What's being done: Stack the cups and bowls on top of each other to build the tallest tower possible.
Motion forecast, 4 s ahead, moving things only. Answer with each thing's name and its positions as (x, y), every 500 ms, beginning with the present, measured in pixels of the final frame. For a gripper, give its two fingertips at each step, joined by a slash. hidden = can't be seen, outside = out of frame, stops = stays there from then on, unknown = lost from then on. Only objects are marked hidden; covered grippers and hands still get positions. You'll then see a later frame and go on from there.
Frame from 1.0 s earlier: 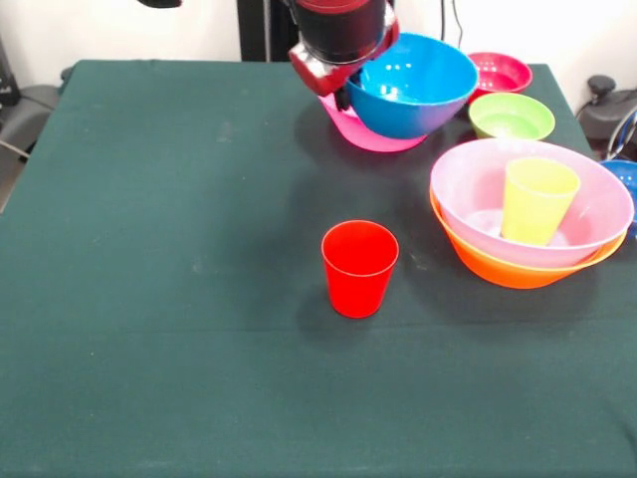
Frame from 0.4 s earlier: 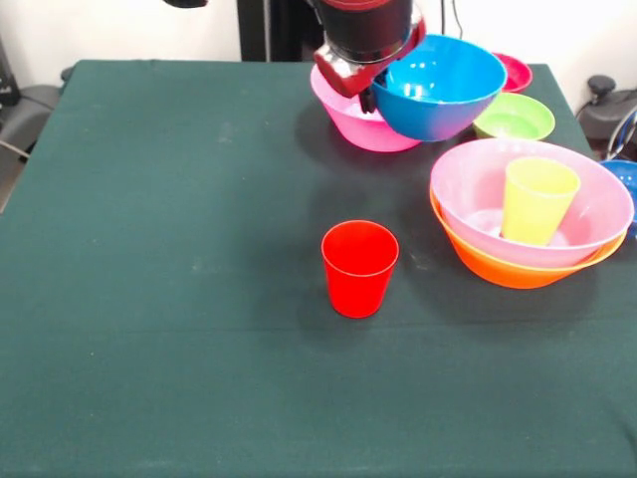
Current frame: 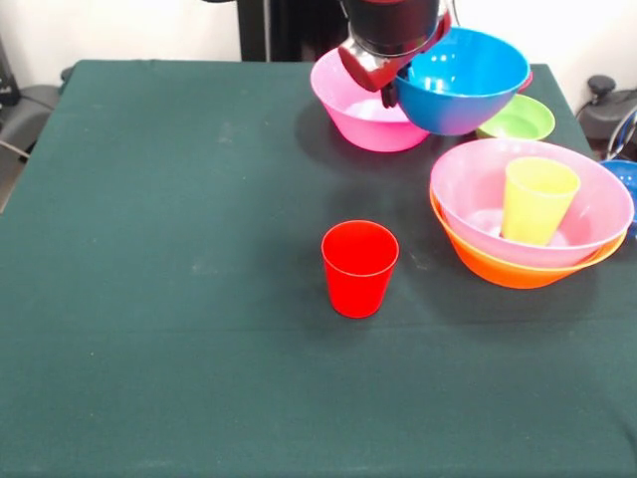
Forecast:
blue bowl: (461, 80) (479, 87) (490, 99) (514, 105) (536, 107) (535, 110) (526, 113) (536, 113) (555, 112)
gripper: (403, 96)/(403, 96) (421, 101)/(421, 101) (429, 113)/(429, 113) (452, 118)/(452, 118) (476, 118)/(476, 118) (473, 120)/(473, 120) (462, 122)/(462, 122) (473, 120)/(473, 120) (496, 117)/(496, 117)

